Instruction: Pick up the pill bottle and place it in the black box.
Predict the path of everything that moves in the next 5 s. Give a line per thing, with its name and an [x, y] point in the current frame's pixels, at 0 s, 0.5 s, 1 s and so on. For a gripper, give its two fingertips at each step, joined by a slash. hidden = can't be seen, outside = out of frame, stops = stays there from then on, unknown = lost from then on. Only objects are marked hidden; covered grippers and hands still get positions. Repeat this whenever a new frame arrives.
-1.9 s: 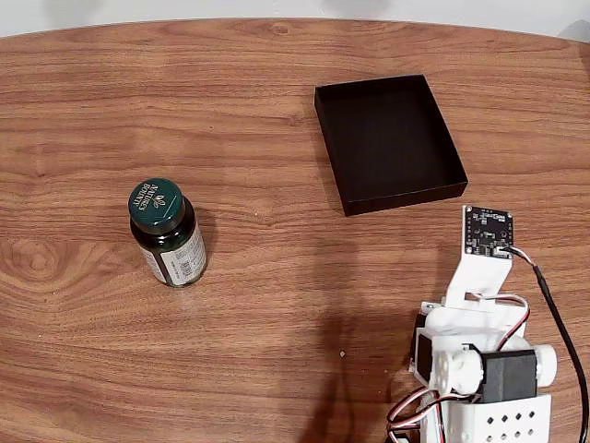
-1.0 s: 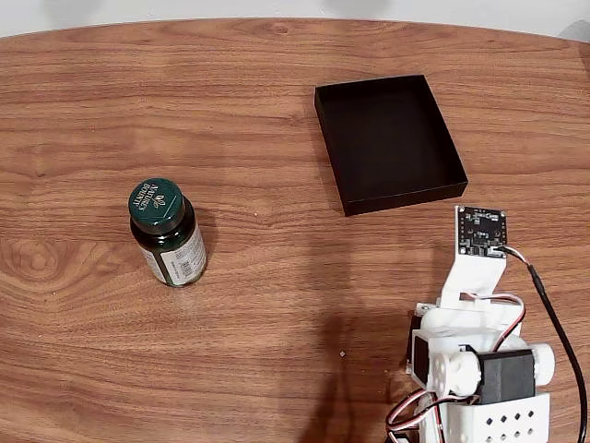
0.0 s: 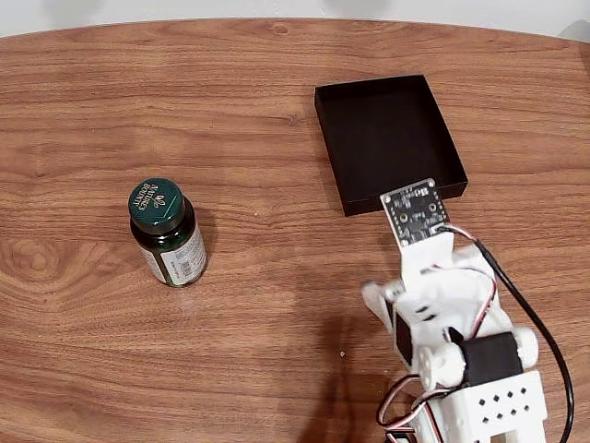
green pill bottle: [169, 234] [169, 234] [169, 234] [168, 234] [165, 229] [171, 201] [178, 174] [231, 125] [338, 73] [389, 75] [393, 88]
gripper: [463, 39]/[424, 41] [374, 45]/[270, 77] [298, 86]/[183, 150] [247, 69]/[142, 128] [209, 81]/[120, 132] [181, 107]/[108, 152] [198, 99]/[142, 131] [326, 30]/[250, 51] outside [474, 2]/outside [470, 27]/[420, 24]

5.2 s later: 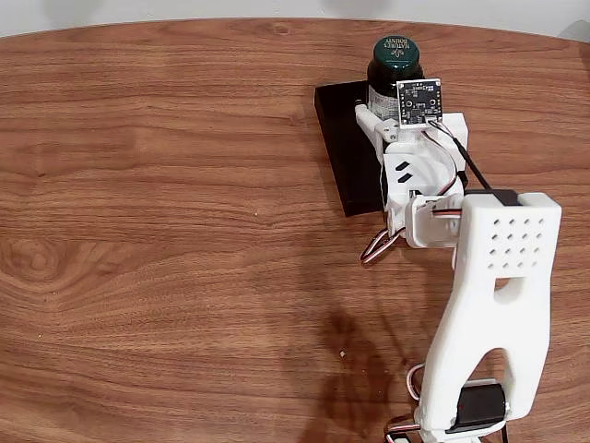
gripper: [472, 27]/[422, 24] [477, 28]/[400, 22] outside outside [531, 43]/[487, 40] [514, 83]/[503, 83] [508, 82]/[508, 82] [502, 80]/[502, 80] stops

